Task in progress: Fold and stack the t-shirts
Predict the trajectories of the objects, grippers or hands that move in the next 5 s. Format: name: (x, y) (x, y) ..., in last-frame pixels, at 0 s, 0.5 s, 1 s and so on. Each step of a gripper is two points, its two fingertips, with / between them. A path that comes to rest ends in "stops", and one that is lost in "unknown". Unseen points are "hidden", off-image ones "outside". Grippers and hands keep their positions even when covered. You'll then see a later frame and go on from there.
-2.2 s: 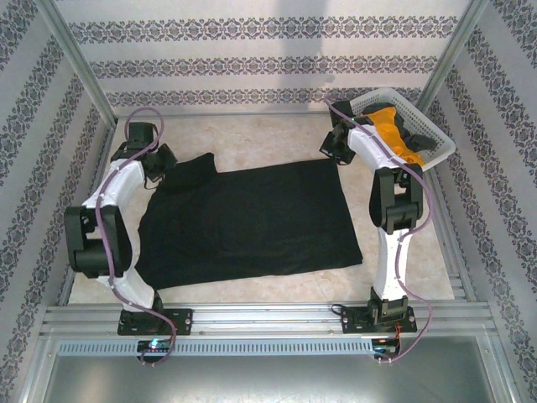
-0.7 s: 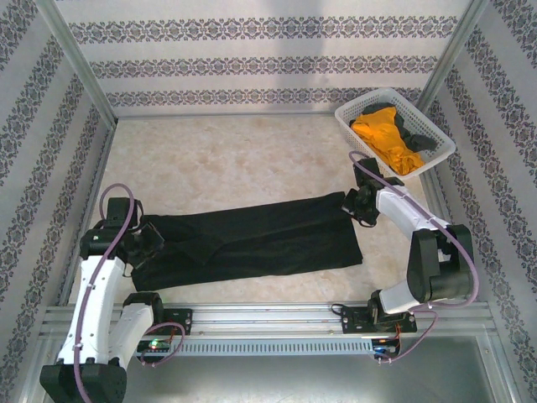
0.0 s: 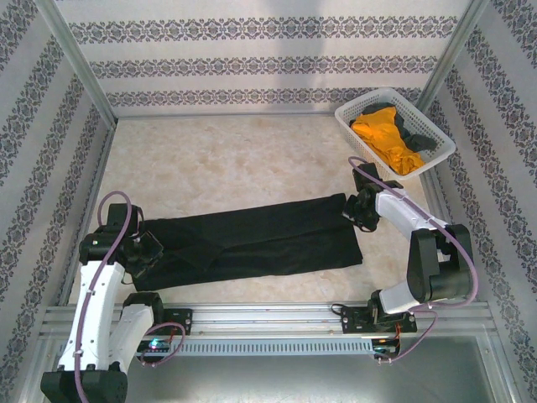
black t-shirt: (248, 242) (248, 242) (248, 243) (248, 236) (251, 211) stops
robot's left gripper: (157, 258)/(158, 257) (157, 271)/(163, 264) (155, 245)/(162, 236) (168, 237)/(174, 228) (174, 190)/(181, 179) (185, 219)/(198, 209) (201, 233)/(209, 222) (207, 223)/(207, 223) (222, 219)/(222, 219) (224, 228)/(224, 227) (205, 220)/(213, 210)
robot's right gripper: (353, 220)/(353, 220) (350, 225)/(358, 229) (337, 214)/(343, 216) (325, 215)/(332, 218) (326, 191)/(333, 196) (305, 183)/(315, 189) (302, 189)/(312, 195) (307, 190)/(317, 196) (311, 188)/(320, 195) (312, 192)/(321, 199) (314, 194)/(323, 200)

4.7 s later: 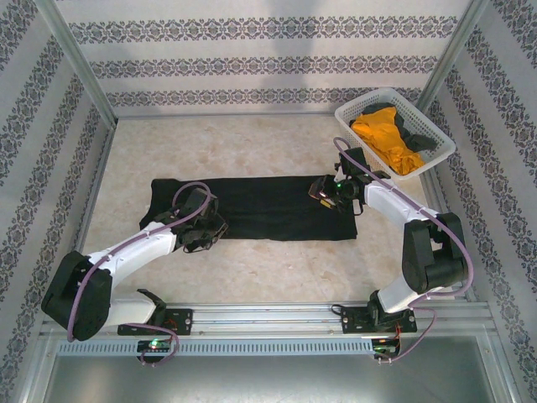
robot's left gripper: (224, 231)/(226, 229) (176, 208)/(182, 197) (168, 218)/(173, 210) (172, 218)/(176, 212) (174, 213)/(174, 213) (173, 211)/(173, 211) (173, 218)/(174, 218) (165, 198)/(165, 198) (165, 193)/(165, 193) (158, 198)/(164, 191) (168, 210)/(174, 203)
robot's right gripper: (312, 193)/(322, 200) (314, 188)/(324, 195) (307, 186)/(317, 192) (305, 188)/(315, 194) (304, 189)/(313, 195) (303, 188)/(313, 193) (303, 186)/(312, 192) (303, 186)/(312, 192) (304, 186)/(313, 192) (305, 186)/(314, 192) (328, 189)/(335, 194)

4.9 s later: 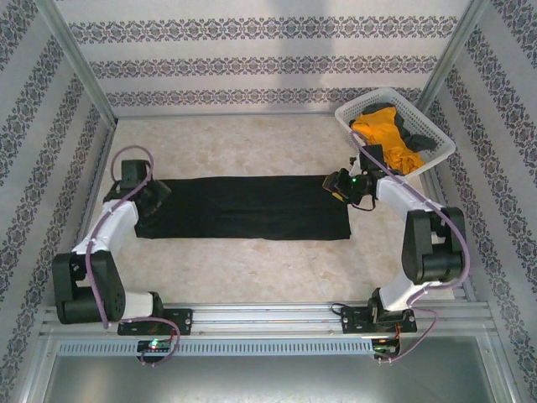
black t-shirt: (245, 207) (256, 200) (264, 195) (266, 195) (266, 195) (265, 195) (261, 199) (256, 203) (252, 203) (251, 191) (250, 179)
robot's left gripper: (159, 199)/(166, 191) (185, 208)/(189, 201) (204, 154)/(208, 147) (227, 142)/(234, 133) (229, 193)/(238, 184) (231, 253)/(242, 246) (227, 282)/(239, 272) (228, 283)/(233, 279) (230, 278)/(230, 278) (226, 241)/(226, 241) (219, 191)/(219, 190)
robot's right gripper: (325, 186)/(333, 192) (329, 198)/(335, 202) (311, 237)/(318, 240) (291, 242)/(302, 247) (330, 239)/(342, 245) (325, 250)/(328, 251) (299, 270)/(300, 270) (299, 270)/(299, 270) (298, 279)/(299, 279) (292, 239)/(293, 239) (285, 188)/(286, 188)

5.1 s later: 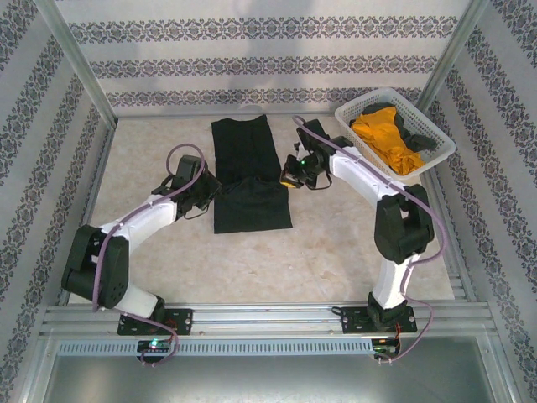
robot's left gripper: (219, 186)/(219, 186) (218, 184)/(222, 178) (209, 211)/(216, 200) (215, 229)/(221, 217) (224, 214)/(225, 214) (220, 228)/(220, 228) (210, 247)/(210, 246) (209, 190)/(209, 189) (210, 151)/(211, 149) (210, 151)/(217, 140) (253, 205)/(260, 190)
robot's right gripper: (283, 182)/(283, 182) (277, 171)/(284, 175) (294, 182)/(305, 189) (286, 215)/(296, 223) (283, 212)/(283, 212) (286, 221)/(286, 221) (288, 241)/(289, 241) (285, 178)/(285, 178) (276, 136)/(277, 137) (286, 132)/(300, 142) (300, 173)/(312, 183)

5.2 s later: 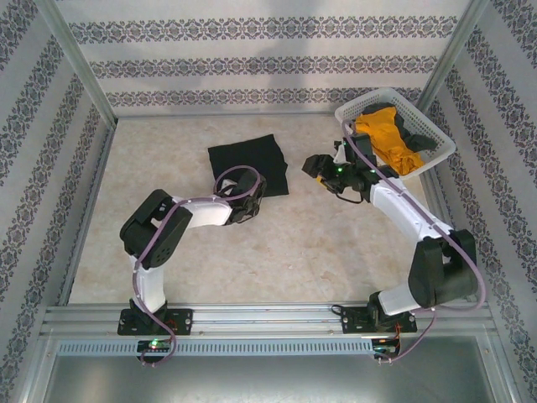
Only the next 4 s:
black t-shirt: (249, 169) (202, 158) (155, 147) (150, 145) stops
robot's left gripper: (257, 201)/(261, 185) (228, 173)/(228, 173) (160, 165)/(161, 164) (150, 161)/(150, 160) (137, 171)/(149, 154) (143, 176)/(163, 155) (151, 199)/(183, 193) (149, 196)/(178, 192) (152, 187)/(181, 184)
robot's right gripper: (304, 168)/(317, 177) (315, 171)/(328, 181) (310, 171)/(321, 179) (305, 166)/(315, 173) (300, 149)/(309, 156) (312, 139)/(326, 149) (347, 190)/(378, 193) (355, 187)/(385, 190) (352, 182)/(381, 184)

